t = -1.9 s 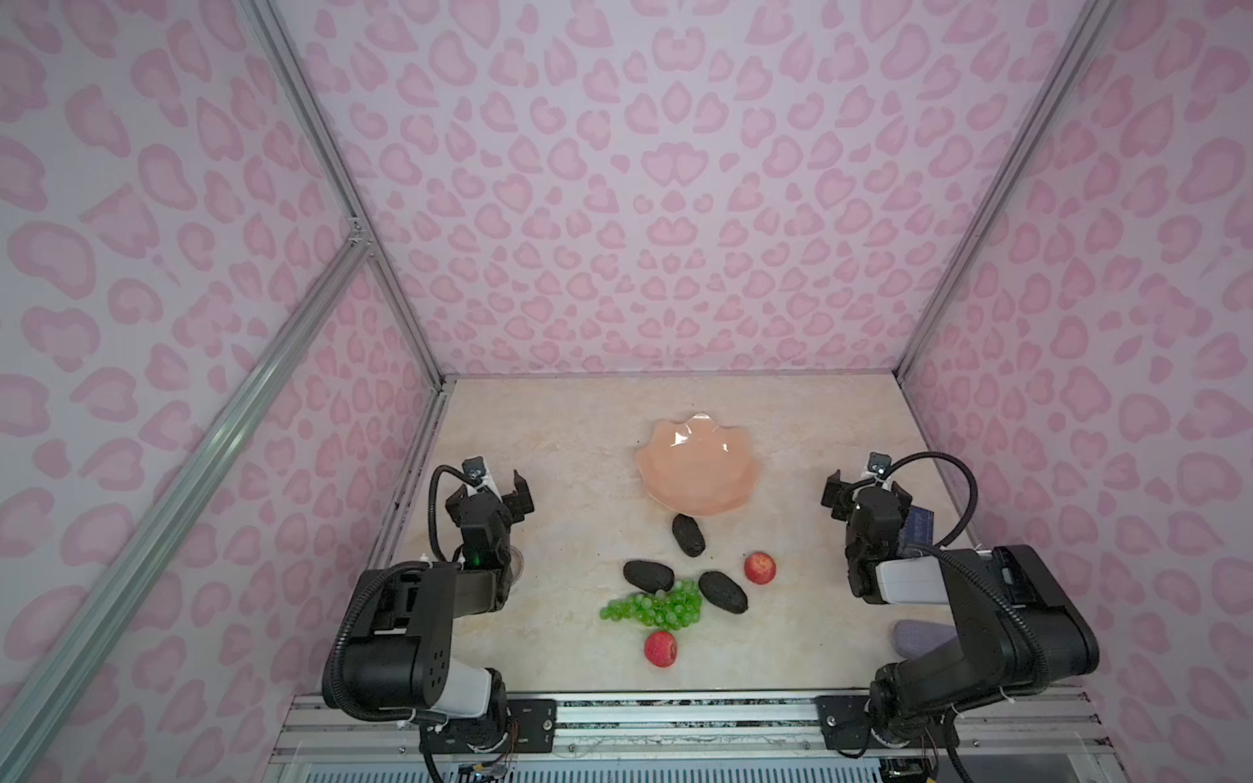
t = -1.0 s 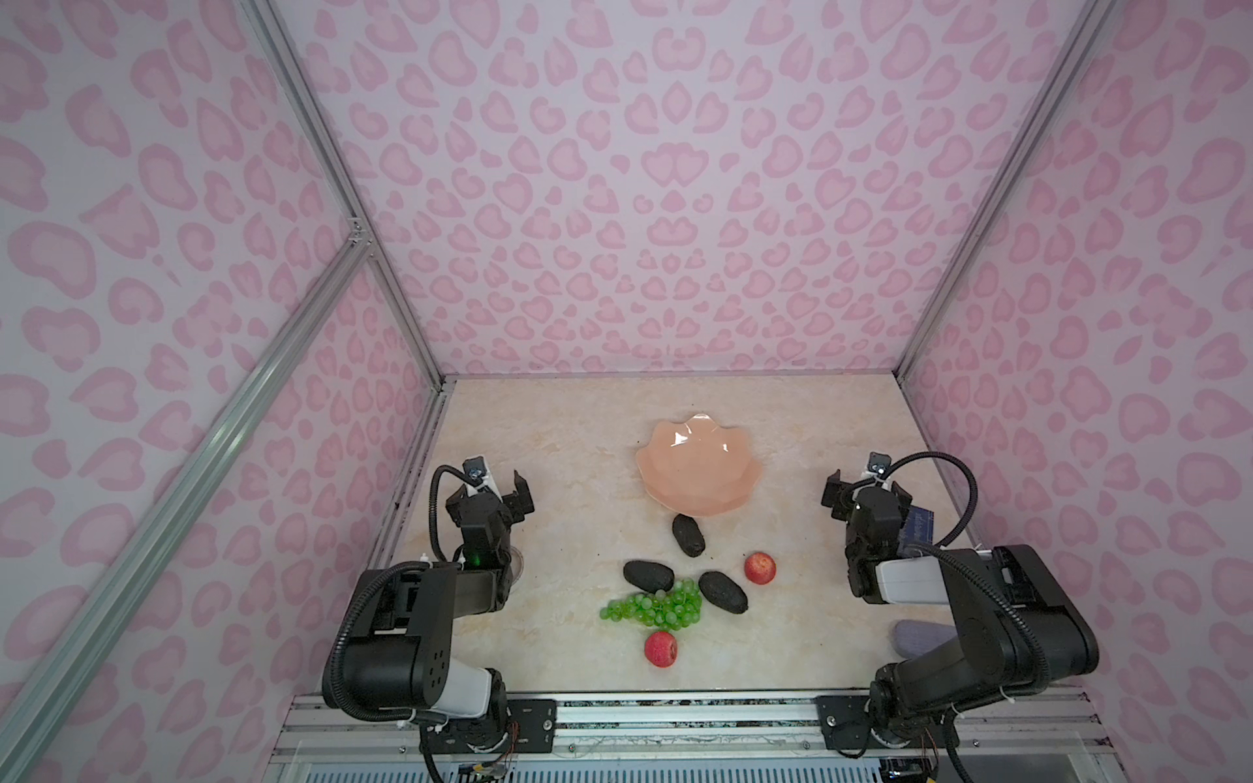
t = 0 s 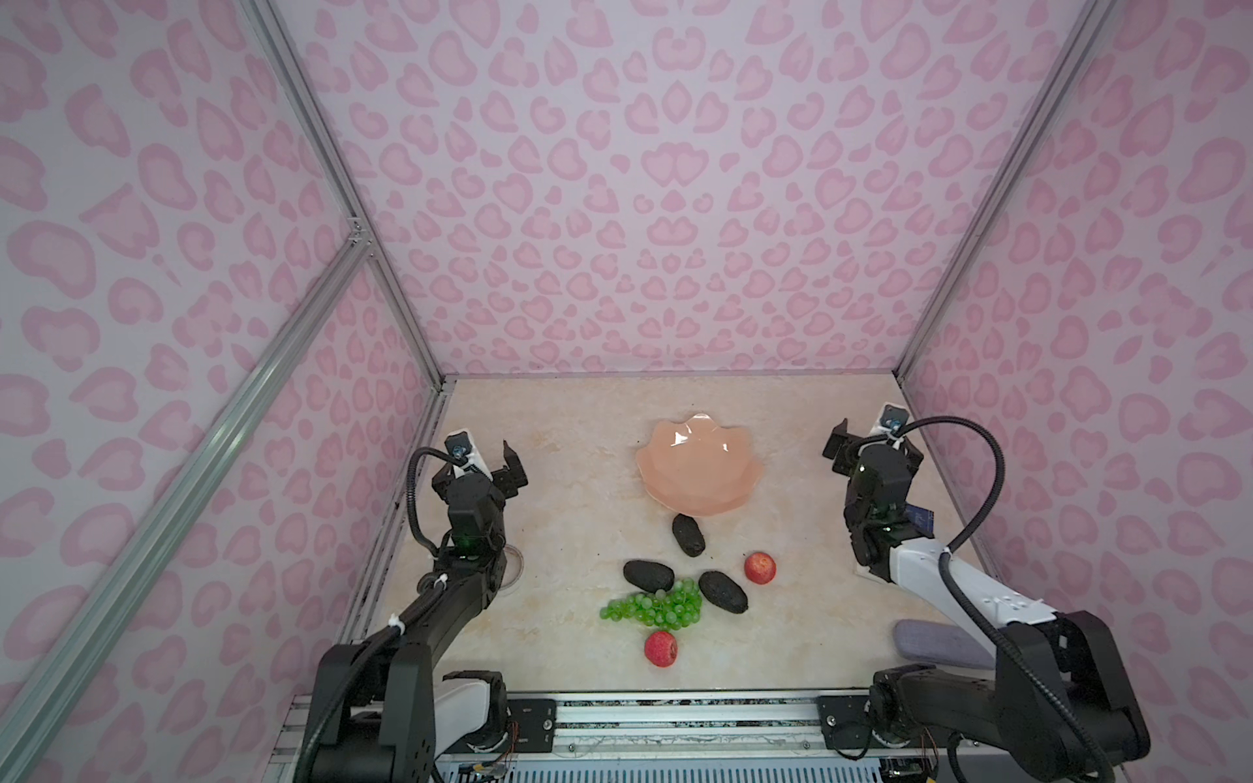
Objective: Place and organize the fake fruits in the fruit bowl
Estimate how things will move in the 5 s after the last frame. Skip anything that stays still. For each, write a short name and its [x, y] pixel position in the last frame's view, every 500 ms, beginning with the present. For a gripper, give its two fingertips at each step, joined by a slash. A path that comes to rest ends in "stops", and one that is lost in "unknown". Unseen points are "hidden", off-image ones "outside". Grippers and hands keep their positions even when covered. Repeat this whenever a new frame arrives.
red-orange apple: [760, 568] [760, 568] hidden hidden hidden hidden hidden [687, 464] stops
robot's left gripper: [453, 460]/[505, 445] [450, 471]/[502, 450] [460, 479]/[512, 460] [463, 479]/[515, 461] [470, 490]/[520, 473] [486, 517]/[532, 501] [509, 534]/[552, 521] [563, 563]/[606, 562] [609, 622]/[653, 636] [636, 637]/[682, 651] [648, 648]/[669, 654]
robot's right gripper: [846, 423]/[900, 439] [770, 492]/[813, 496] [741, 562]/[781, 564] [751, 560]/[774, 563] [719, 478]/[742, 476] [675, 456]/[694, 451] [673, 462]/[705, 454] [713, 456]/[754, 452] [735, 474]/[781, 472] [751, 482]/[798, 481] [761, 485]/[809, 486]

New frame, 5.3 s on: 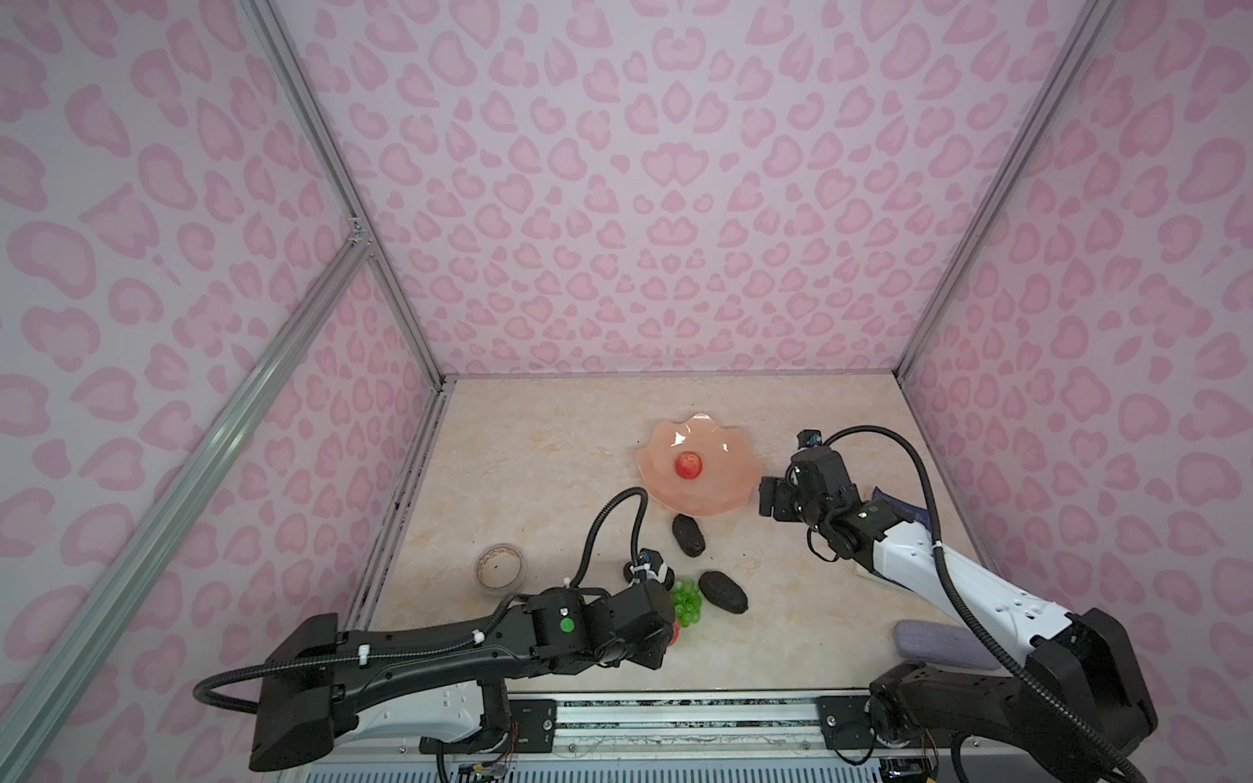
red apple: [664, 630] hidden hidden [671, 479] [692, 478] [706, 478] [686, 476] [681, 476] stops
dark avocado: [722, 591] [722, 591] [722, 591] [722, 591] [722, 591] [722, 591] [726, 591] hidden hidden [717, 470] [707, 471]
robot's left gripper: [650, 627]/[671, 634] [632, 514]/[654, 519] [652, 477]/[672, 481] [656, 477]/[676, 482] [654, 472]/[681, 478] [620, 437]/[653, 445] [539, 485]/[588, 488] [526, 505]/[579, 505] [528, 515]/[583, 515] [557, 508]/[608, 522] [598, 505]/[643, 528]
robot's right gripper: [762, 487]/[809, 489] [766, 489]/[814, 492] [770, 491]/[817, 494] [770, 490]/[817, 493] [770, 490]/[817, 493] [725, 547]/[765, 531] [712, 598]/[745, 578] [741, 566]/[762, 558] [731, 457]/[753, 457] [716, 469]/[737, 470] [710, 468]/[741, 470]

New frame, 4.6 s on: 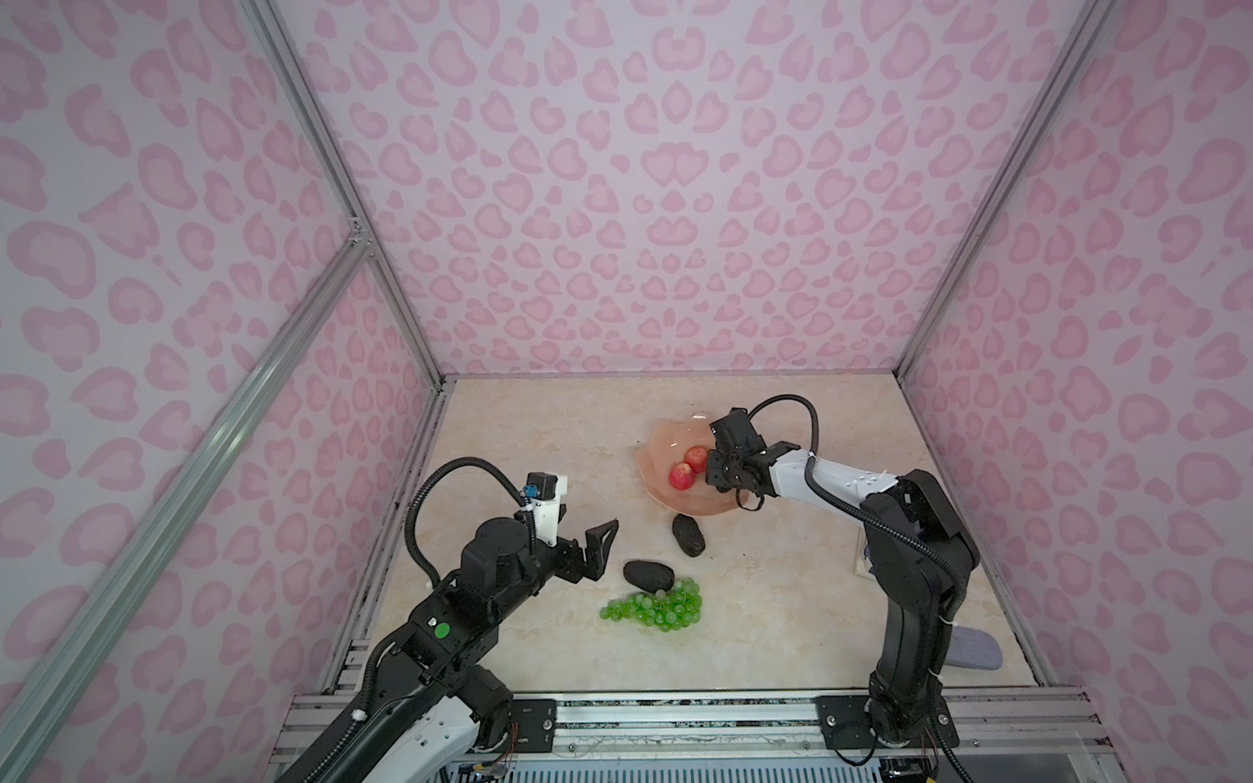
dark avocado: [687, 534] [687, 534] [687, 534] [693, 533] [724, 532] hidden hidden [724, 476] stops
robot's left gripper: [567, 508]/[617, 524] [601, 504]/[645, 528] [604, 506]/[647, 531] [610, 509]/[652, 536] [611, 509]/[653, 536] [610, 509]/[652, 535] [609, 508]/[652, 534] [609, 507]/[651, 534] [604, 506]/[647, 533] stops
robot's right gripper: [710, 468]/[737, 470] [705, 487]/[737, 486] [677, 547]/[708, 545] [674, 540]/[693, 539] [717, 540]/[734, 539] [720, 479]/[737, 480] [716, 481]/[731, 484] [708, 471]/[735, 476] [680, 517]/[706, 506] [639, 577]/[658, 555] [648, 573]/[661, 559]

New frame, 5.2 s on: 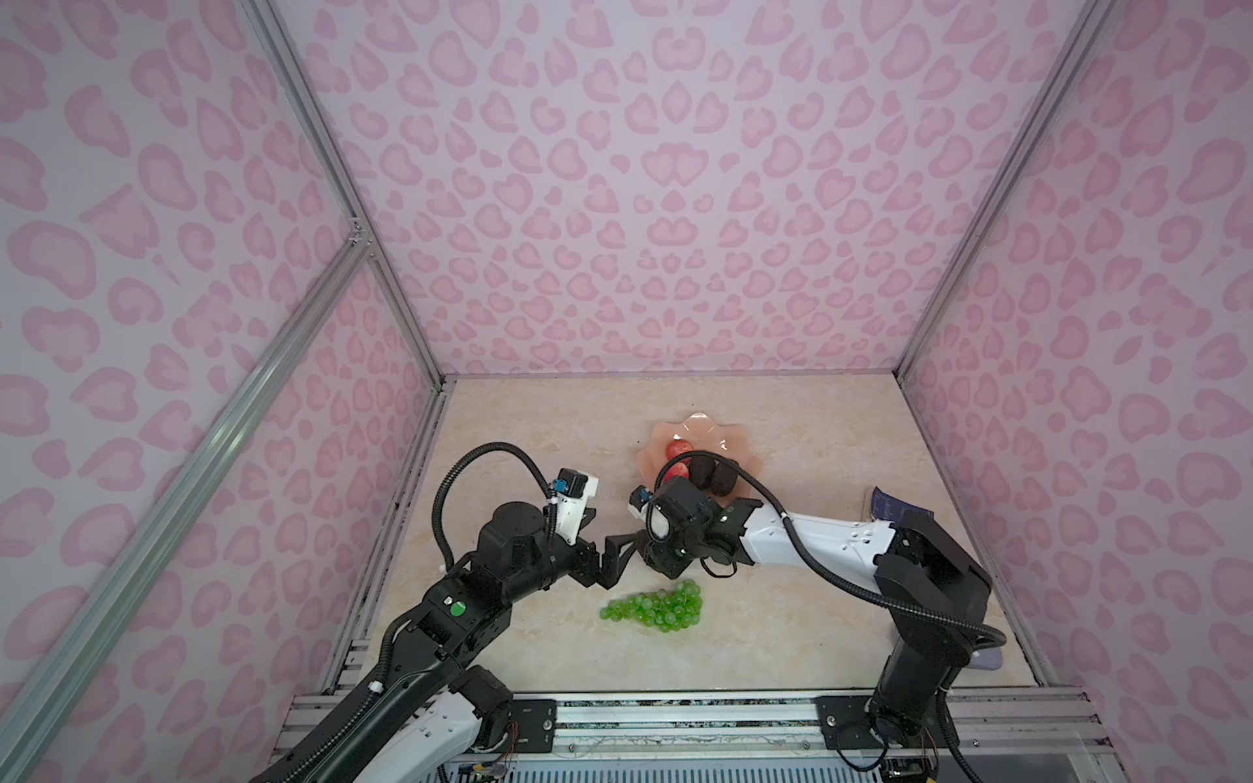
dark avocado: [656, 552] [684, 502] [695, 489] [689, 487] [689, 487] [689, 487] [689, 487] [689, 487] [689, 487] hidden [689, 487]
green grape bunch: [658, 607] [658, 607] [658, 607] [658, 607] [658, 607] [658, 607] [656, 609] [654, 593] [668, 534] [684, 489] [693, 472]
robot's right gripper: [648, 558]/[662, 545] [682, 485]/[698, 474] [686, 492]/[701, 479] [682, 489]/[707, 466] [683, 562]/[717, 551] [672, 594]/[710, 598] [665, 592]/[693, 600] [664, 564]/[673, 566] [667, 504]/[676, 504] [685, 452]/[694, 452] [696, 446]/[705, 447]

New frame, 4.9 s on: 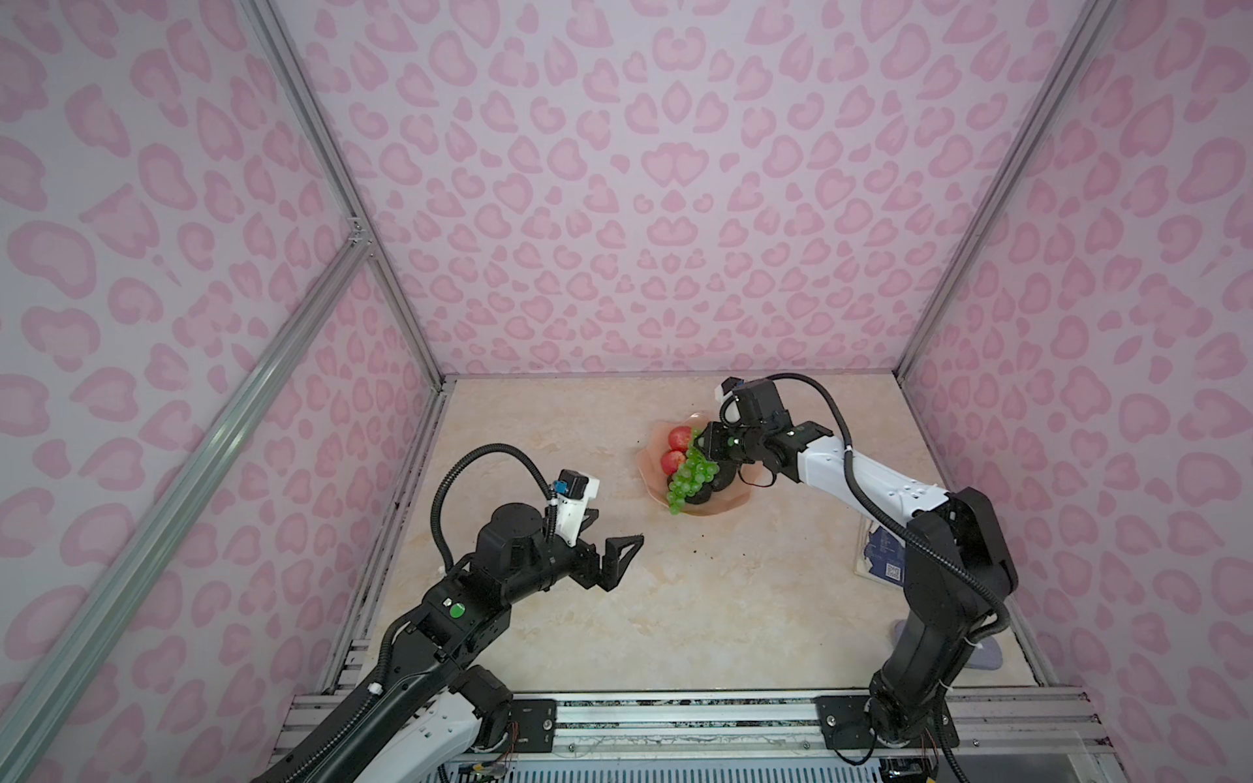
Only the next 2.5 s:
robot's left gripper: [599, 514]/[642, 540] [603, 512]/[646, 537] [603, 505]/[647, 530] [554, 494]/[606, 507] [469, 508]/[521, 497] [465, 492]/[514, 480]
robot's right gripper: [694, 443]/[702, 444] [695, 446]/[718, 449] [707, 426]/[748, 430] [779, 477]/[830, 477] [849, 491]/[904, 502] [824, 485]/[876, 490]

